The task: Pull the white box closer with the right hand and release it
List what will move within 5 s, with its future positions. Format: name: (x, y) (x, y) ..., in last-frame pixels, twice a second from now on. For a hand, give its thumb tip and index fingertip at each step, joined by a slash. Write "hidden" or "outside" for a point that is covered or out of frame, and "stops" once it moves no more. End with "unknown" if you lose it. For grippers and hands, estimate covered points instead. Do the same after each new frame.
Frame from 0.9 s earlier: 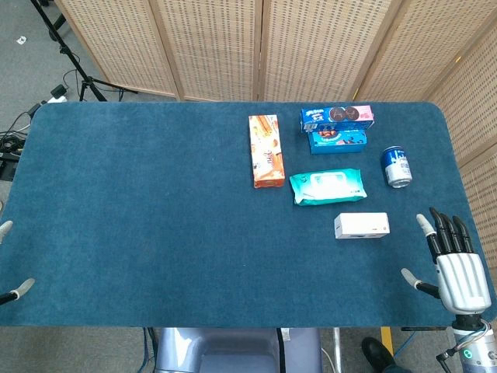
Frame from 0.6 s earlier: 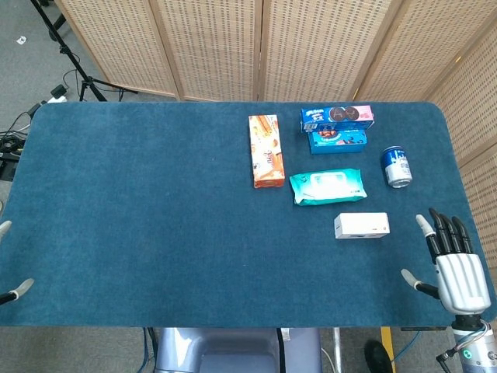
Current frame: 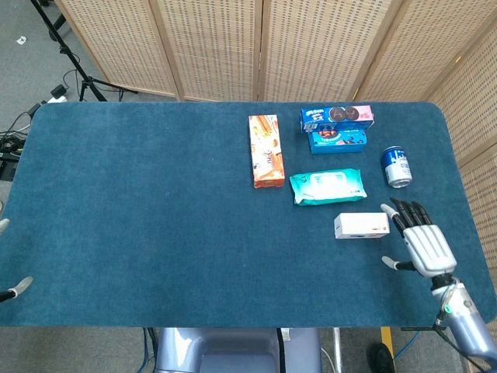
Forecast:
white box: (362, 225) (361, 226) (355, 228) (349, 256) (346, 241) (344, 233) (344, 228) (342, 237) (342, 256) (346, 251) (346, 242)
right robot hand: (383, 258)/(382, 205) (368, 243)/(364, 203) (360, 241)/(358, 214) (353, 262)/(349, 239) (356, 255)/(346, 208) (352, 254)/(342, 209) (348, 246)/(343, 210) (346, 248)/(344, 220) (346, 263)/(344, 239) (351, 254)/(345, 212) (348, 249)/(344, 199)

